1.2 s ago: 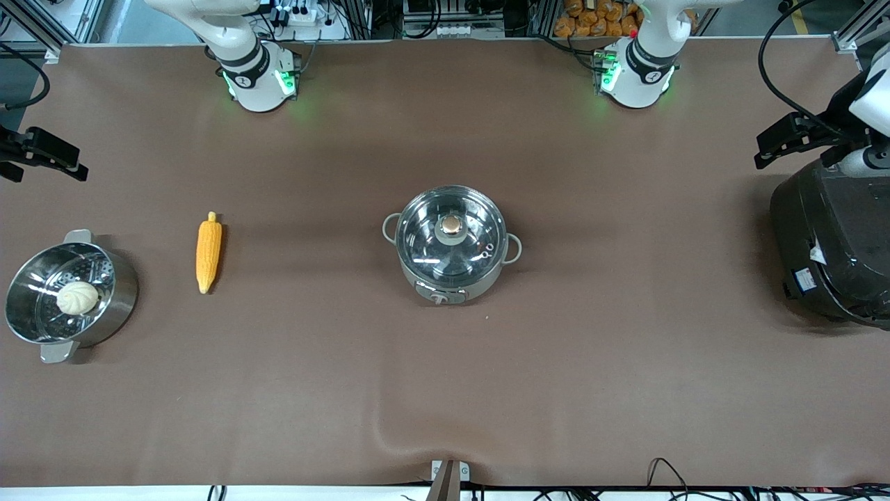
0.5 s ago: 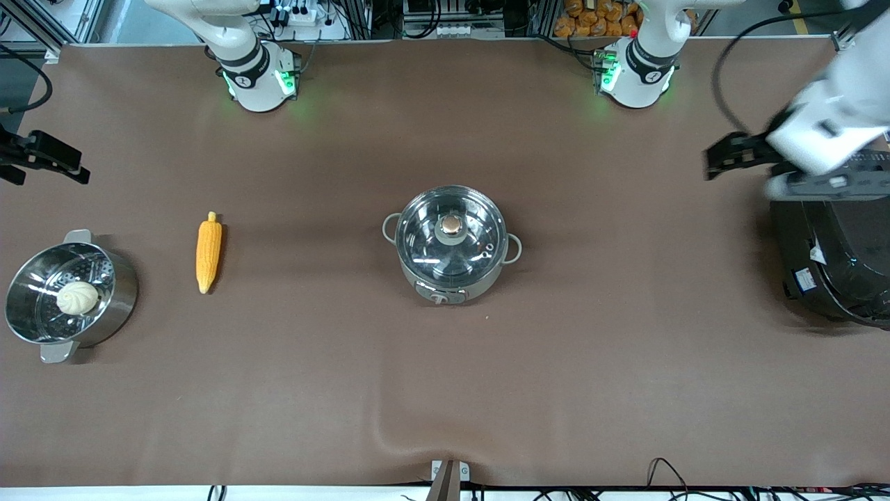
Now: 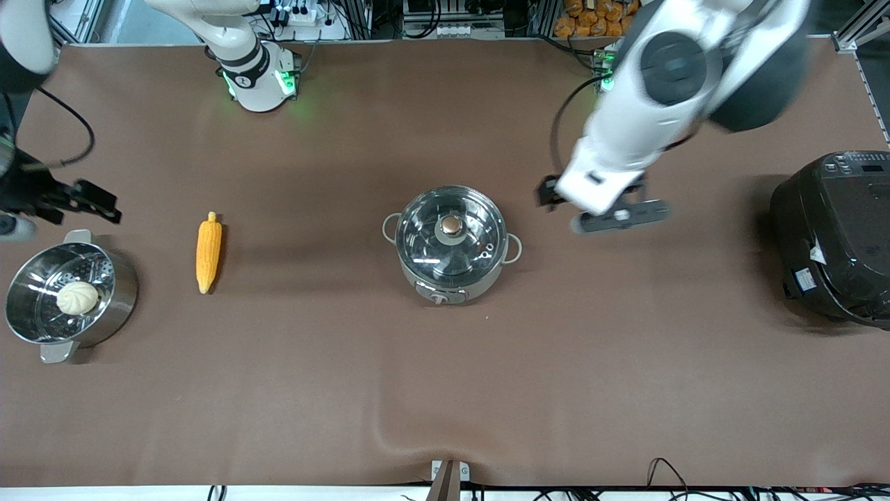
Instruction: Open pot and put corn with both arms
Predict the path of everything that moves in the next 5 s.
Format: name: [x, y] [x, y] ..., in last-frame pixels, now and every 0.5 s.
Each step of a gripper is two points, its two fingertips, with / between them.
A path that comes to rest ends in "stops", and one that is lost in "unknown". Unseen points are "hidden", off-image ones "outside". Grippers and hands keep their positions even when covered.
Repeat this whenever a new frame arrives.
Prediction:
yellow corn cob: [209, 253] [209, 253] [209, 253] [209, 253] [210, 254] [238, 260] [309, 257] [376, 238] [407, 240] [438, 243] [453, 244]
glass pot lid with knob: [451, 235] [451, 235] [451, 235] [451, 235] [451, 235] [452, 235] [486, 239] [559, 249] [592, 255] [624, 260] [642, 262]
robot's left gripper: [552, 207]/[602, 199] [452, 227]/[495, 213] [438, 243]/[476, 230] [436, 239]/[470, 228] [436, 234]/[462, 226] [441, 234]/[461, 227] [460, 228]/[482, 220] [578, 249]/[604, 240] [658, 270]/[682, 265] [652, 267]/[673, 264] [640, 260]/[659, 257]
robot's right gripper: [63, 220]/[117, 219] [130, 257]/[172, 258] [182, 254]/[218, 253] [191, 256]/[223, 254] [199, 256]/[215, 255] [226, 264]/[240, 265] [300, 263]/[315, 263] [382, 230]/[397, 231] [434, 235]/[454, 239] [414, 231]/[452, 241] [282, 259]/[324, 268]

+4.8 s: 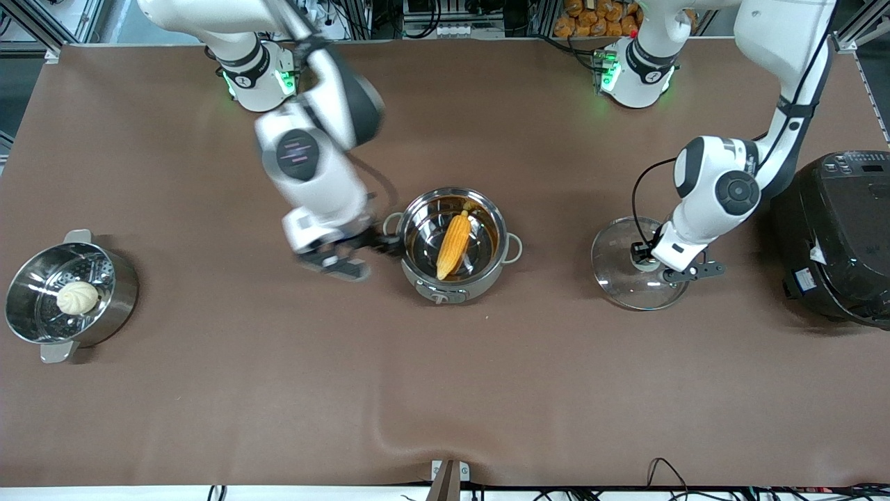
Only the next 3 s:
robot's left gripper: [639, 260]/[658, 257] [645, 261]/[664, 258] [648, 273]/[681, 266] [722, 259]/[771, 248] [756, 208]/[813, 198] [753, 197]/[810, 188] [756, 193]/[815, 188]
robot's right gripper: [356, 246]/[396, 257] [221, 252]/[265, 259] [106, 217]/[157, 220] [35, 183]/[92, 183] [22, 173]/[83, 172] stops

